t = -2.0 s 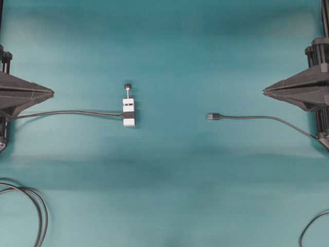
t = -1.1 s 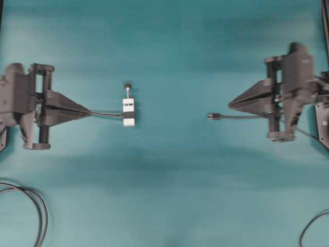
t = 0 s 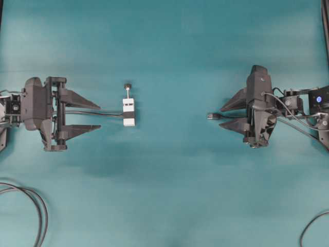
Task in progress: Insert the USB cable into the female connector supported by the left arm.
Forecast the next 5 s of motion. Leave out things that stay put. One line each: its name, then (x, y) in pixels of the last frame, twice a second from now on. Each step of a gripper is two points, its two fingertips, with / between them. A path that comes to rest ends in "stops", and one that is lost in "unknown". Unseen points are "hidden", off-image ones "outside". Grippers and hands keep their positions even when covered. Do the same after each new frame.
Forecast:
black USB cable plug: (214, 116) (214, 116) (214, 116) (214, 116) (215, 116) (214, 118) (209, 118) (197, 114) (183, 114) (170, 116) (156, 119)
robot's left gripper: (100, 105)/(100, 129) (100, 104)/(101, 127) (100, 104)/(100, 127) (98, 103)/(99, 126) (99, 103)/(99, 126) (102, 105)/(102, 127) (105, 108)/(105, 130) (111, 106)/(111, 128) (114, 98)/(116, 119) (116, 99)/(117, 121) (124, 104)/(125, 125)
robot's right gripper: (221, 124)/(223, 105) (219, 118)/(222, 99) (219, 120)/(222, 101) (219, 124)/(220, 112) (221, 126)/(222, 115) (221, 128)/(221, 119) (214, 125)/(213, 116) (200, 118)/(200, 108) (184, 115)/(184, 105) (169, 118)/(169, 109) (156, 121)/(155, 111)

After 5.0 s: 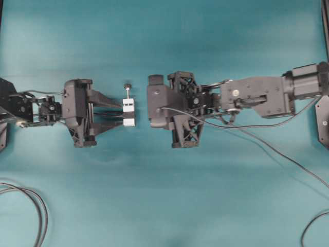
black USB cable plug: (156, 119) (149, 118) (146, 116) (145, 114) stops
robot's right gripper: (155, 121)/(155, 111) (150, 123)/(149, 113) (148, 122)/(147, 113) (146, 116)/(145, 106) (143, 116)/(143, 106) (140, 116)/(140, 106) (140, 116)/(139, 107) (139, 119)/(138, 110) (139, 120)/(139, 110) (137, 120)/(136, 111) (134, 120)/(133, 110)

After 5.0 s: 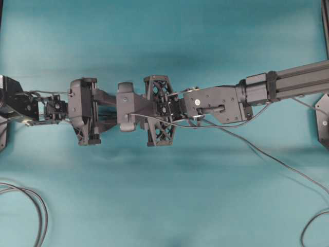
robot's left gripper: (129, 102)/(130, 123) (130, 103)/(131, 124) (130, 104)/(131, 124) (133, 102)/(134, 124) (119, 104)/(120, 126) (95, 96)/(95, 121) (56, 88)/(56, 116) (44, 85)/(44, 114) (49, 96)/(49, 122) (50, 102)/(49, 127) (49, 102)/(49, 127)
robot's right gripper: (134, 120)/(134, 110) (132, 119)/(132, 110) (132, 119)/(131, 110) (136, 118)/(136, 109) (143, 126)/(143, 99) (174, 126)/(173, 95) (249, 123)/(246, 90) (301, 115)/(294, 80) (284, 122)/(283, 92) stops

